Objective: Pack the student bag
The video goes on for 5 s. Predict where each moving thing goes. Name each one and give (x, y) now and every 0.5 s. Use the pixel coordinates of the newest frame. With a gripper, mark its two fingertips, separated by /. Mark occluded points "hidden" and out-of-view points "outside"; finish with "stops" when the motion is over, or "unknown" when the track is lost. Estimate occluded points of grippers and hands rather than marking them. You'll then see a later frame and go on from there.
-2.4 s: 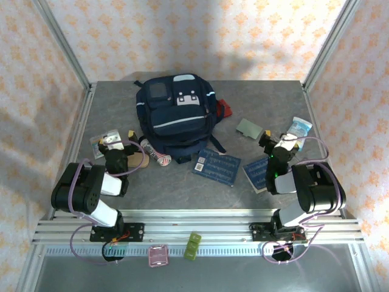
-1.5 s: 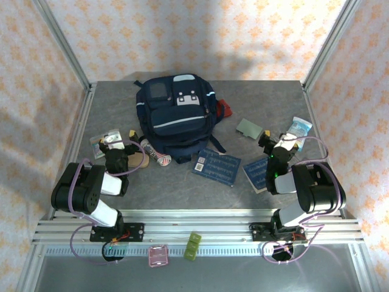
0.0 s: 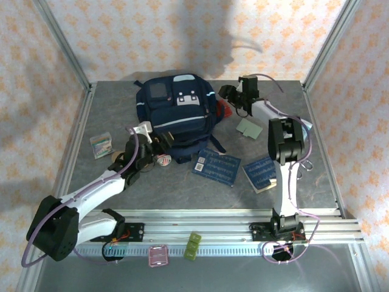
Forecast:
navy backpack: (177, 116) (177, 116) (179, 115) (186, 112) (196, 109) (201, 107) (194, 105) (183, 103) (183, 105) stops
red wallet: (222, 109) (222, 109) (222, 109) (222, 109) (224, 109) (226, 109) hidden hidden hidden hidden (229, 115)
left gripper: (162, 133)/(171, 133) (161, 135)/(169, 134) (160, 130)/(167, 130) (157, 113)/(162, 117) (180, 127)/(183, 134) (205, 148)/(206, 156) (193, 141)/(194, 149) (163, 123)/(167, 130) (163, 121)/(167, 129) (166, 122)/(170, 130) (173, 126)/(176, 132)
right gripper: (220, 90)/(221, 95) (210, 97)/(212, 101) (213, 100)/(215, 103) (218, 89)/(220, 93) (225, 84)/(227, 88) (228, 84)/(230, 89) (215, 93)/(217, 97) (196, 107)/(198, 111) (201, 121)/(203, 125) (207, 124)/(212, 130) (218, 120)/(220, 125)

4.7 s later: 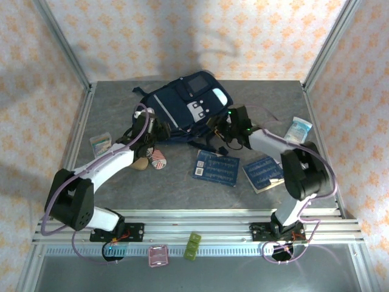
navy backpack: (183, 108) (183, 108) (183, 107) (184, 105) (184, 100) (181, 102) (179, 102) (178, 103) (181, 103) (189, 103) (182, 103)
left gripper: (166, 123)/(170, 130) (177, 128)/(180, 136) (185, 134)/(189, 143) (181, 128)/(184, 137) (172, 117)/(177, 124) (184, 137)/(189, 138) (184, 133)/(190, 133) (184, 123)/(189, 123) (178, 121)/(183, 122) (174, 128)/(179, 130) (185, 137)/(195, 140)
right gripper: (207, 123)/(215, 131) (217, 119)/(220, 124) (217, 116)/(219, 120) (217, 103)/(219, 107) (215, 103)/(217, 107) (210, 99)/(212, 104) (208, 97)/(210, 102) (207, 97)/(209, 102) (212, 98)/(214, 103) (222, 101)/(224, 106) (212, 97)/(214, 101)

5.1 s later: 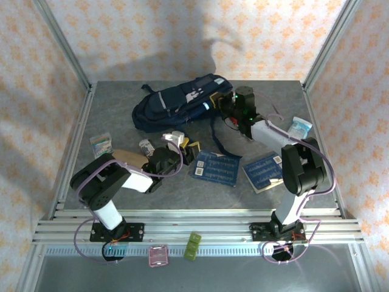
navy backpack: (181, 103) (174, 106) (173, 106) (173, 107) (172, 107) (174, 106) (183, 104) (190, 106) (195, 107) (195, 108) (191, 108)
red wallet: (235, 117) hidden hidden hidden hidden hidden (236, 117) hidden hidden (241, 111) (241, 111)
left gripper: (187, 139)/(198, 142) (180, 127)/(191, 130) (179, 120)/(185, 120) (177, 120)/(185, 120) (176, 120)/(186, 121) (175, 124)/(181, 124) (175, 131)/(179, 133) (185, 131)/(188, 135) (194, 133)/(196, 137) (194, 136)/(195, 141) (181, 137)/(183, 142)
right gripper: (210, 96)/(212, 100) (203, 97)/(205, 102) (202, 97)/(204, 101) (201, 97)/(203, 101) (201, 97)/(202, 102) (203, 98)/(205, 102) (216, 98)/(218, 103) (222, 104)/(228, 113) (222, 112)/(230, 125) (202, 126)/(209, 136) (199, 124)/(202, 129)

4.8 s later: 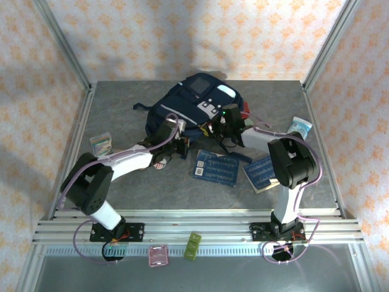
navy backpack: (194, 108) (186, 108) (184, 107) (188, 111) (187, 111) (184, 112) (176, 113) (176, 112) stops
left gripper: (187, 137)/(188, 142) (172, 135)/(174, 141) (184, 134)/(185, 140) (198, 134)/(199, 140) (197, 136)/(198, 142) (172, 140)/(173, 146) (174, 144)/(176, 149) (184, 141)/(185, 146) (193, 138)/(194, 143) (185, 139)/(187, 144) (173, 140)/(174, 145)
right gripper: (201, 127)/(204, 131) (196, 120)/(200, 125) (202, 110)/(208, 119) (217, 117)/(224, 130) (200, 126)/(204, 131) (201, 124)/(205, 130) (199, 120)/(205, 126) (199, 121)/(207, 129) (200, 122)/(208, 131) (201, 123)/(208, 130) (202, 123)/(206, 129)

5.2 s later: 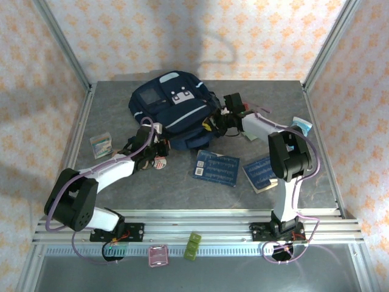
navy backpack: (174, 110) (172, 109) (174, 109) (173, 109) (168, 110) (166, 111) (171, 110) (172, 109) (171, 108) stops
left gripper: (168, 141)/(170, 146) (185, 138)/(186, 144) (193, 136)/(194, 142) (189, 138)/(191, 143) (170, 137)/(172, 142) (159, 134)/(161, 139) (174, 135)/(175, 140) (179, 135)/(181, 141) (170, 134)/(172, 140) (160, 128)/(165, 130) (180, 145)/(183, 150)
right gripper: (202, 123)/(206, 128) (206, 109)/(213, 118) (205, 119)/(214, 130) (197, 128)/(204, 135) (205, 127)/(208, 131) (207, 119)/(214, 127) (198, 121)/(208, 131) (198, 130)/(203, 136) (199, 130)/(202, 134) (200, 121)/(207, 127) (215, 123)/(220, 128)

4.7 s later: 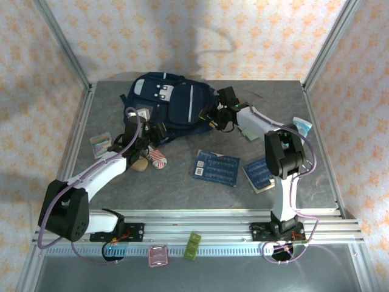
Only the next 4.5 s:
blue book with QR codes: (216, 168) (216, 168) (218, 166) (215, 165) (208, 167) (203, 168) (200, 164) (200, 161) (203, 157) (199, 142)
left gripper: (158, 125)/(165, 125) (195, 158)/(194, 167) (200, 164)/(198, 173) (199, 156)/(198, 164) (193, 152)/(193, 160) (191, 156)/(191, 163) (193, 160)/(193, 167) (198, 159)/(197, 166) (199, 154)/(198, 162) (191, 141)/(191, 148)
right gripper: (200, 116)/(210, 124) (224, 127)/(227, 131) (225, 141)/(227, 144) (222, 152)/(225, 157) (214, 153)/(217, 159) (211, 152)/(212, 159) (212, 152)/(212, 160) (213, 151)/(213, 160) (212, 153)/(212, 160) (216, 138)/(217, 146)

